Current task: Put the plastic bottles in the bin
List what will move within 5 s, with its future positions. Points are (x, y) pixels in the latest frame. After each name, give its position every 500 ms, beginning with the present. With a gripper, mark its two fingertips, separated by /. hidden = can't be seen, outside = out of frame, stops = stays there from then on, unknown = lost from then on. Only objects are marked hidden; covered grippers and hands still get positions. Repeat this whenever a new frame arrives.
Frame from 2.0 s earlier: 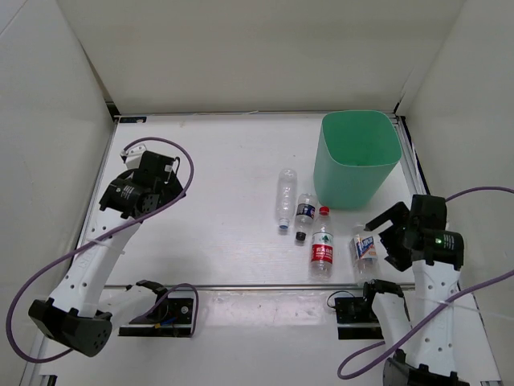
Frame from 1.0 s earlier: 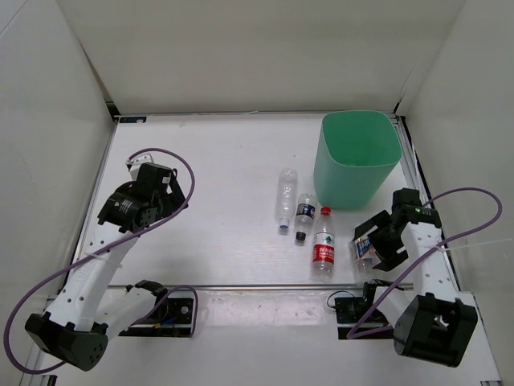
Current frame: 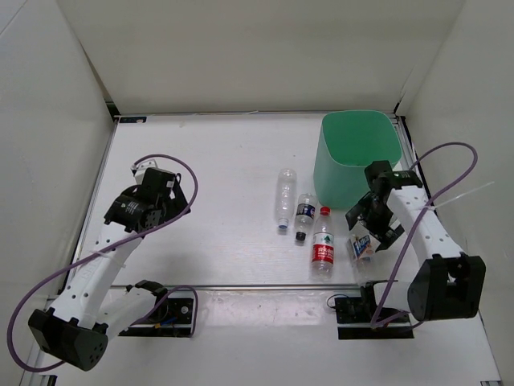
bottle with blue and orange label: (362, 254) (362, 254) (362, 255) (358, 261) (349, 268) (356, 244) (372, 140) (359, 133) (347, 158) stops
bottle with red label and cap: (322, 244) (322, 244) (322, 244) (322, 244) (317, 244) (316, 244) (316, 244) (316, 244) (316, 244) (317, 245) (326, 233)
robot's left gripper: (154, 219)/(182, 208) (156, 220)/(184, 209) (157, 221)/(185, 210) (156, 224)/(183, 214) (156, 225)/(183, 214) (159, 225)/(186, 213) (170, 223)/(197, 212) (175, 198)/(202, 187) (184, 191)/(210, 181) (185, 193)/(211, 183) (184, 200)/(210, 190)
robot's right gripper: (353, 230)/(377, 250) (350, 235)/(379, 249) (352, 229)/(379, 242) (348, 241)/(372, 256) (349, 253)/(366, 267) (362, 218)/(377, 238) (388, 92)/(406, 111) (366, 102)/(392, 122) (336, 182)/(361, 195) (318, 230)/(340, 244) (323, 234)/(334, 243)

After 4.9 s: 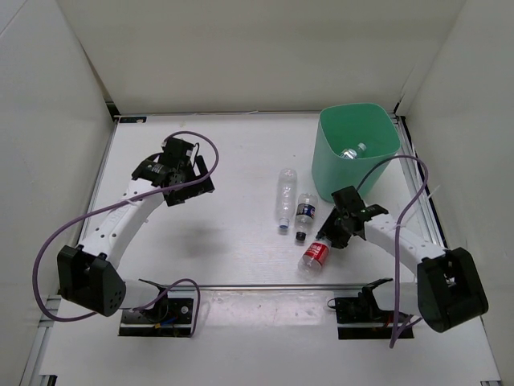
bottle with red label and cap: (320, 247) (344, 189) (369, 131) hidden hidden (345, 155) stops
small bottle with dark label and black cap: (304, 217) (304, 217) (304, 217) (305, 217) (305, 217) (310, 216) (324, 208) (368, 111) (365, 132) (360, 150) (360, 150)
robot's left gripper: (184, 200)/(210, 190) (186, 200)/(212, 190) (200, 190)/(225, 181) (199, 181)/(225, 173) (201, 192)/(226, 183) (187, 212)/(213, 202) (185, 213)/(211, 203) (224, 183)/(248, 175) (254, 181)/(277, 176) (262, 192)/(284, 190) (277, 192)/(296, 188)
robot's right gripper: (319, 236)/(328, 243) (353, 158)/(365, 168) (376, 90)/(403, 106) (328, 159)/(357, 165) (298, 227)/(324, 232) (296, 223)/(321, 229) (310, 224)/(325, 228) (352, 131)/(371, 135) (358, 117)/(386, 130) (362, 136)/(390, 150) (358, 154)/(385, 168)

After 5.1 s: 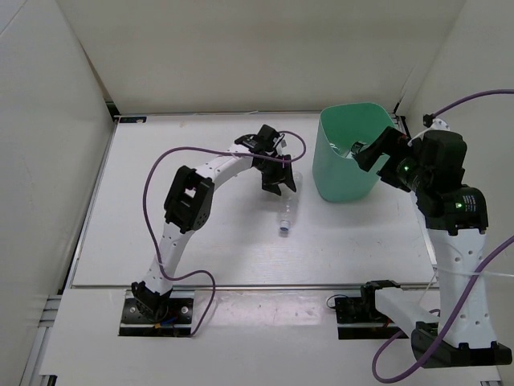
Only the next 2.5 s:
clear unlabeled bottle: (289, 202) (288, 142) (289, 106) (306, 84) (334, 102) (352, 133)
robot's left gripper: (281, 194)/(295, 190) (281, 140)/(292, 135) (278, 102)/(288, 96) (292, 73)/(300, 66) (324, 93)/(332, 86) (327, 119)/(343, 108)
robot's right gripper: (358, 155)/(385, 169) (365, 162)/(394, 177) (373, 163)/(402, 179) (379, 168)/(409, 186) (383, 166)/(413, 184) (385, 169)/(415, 188)

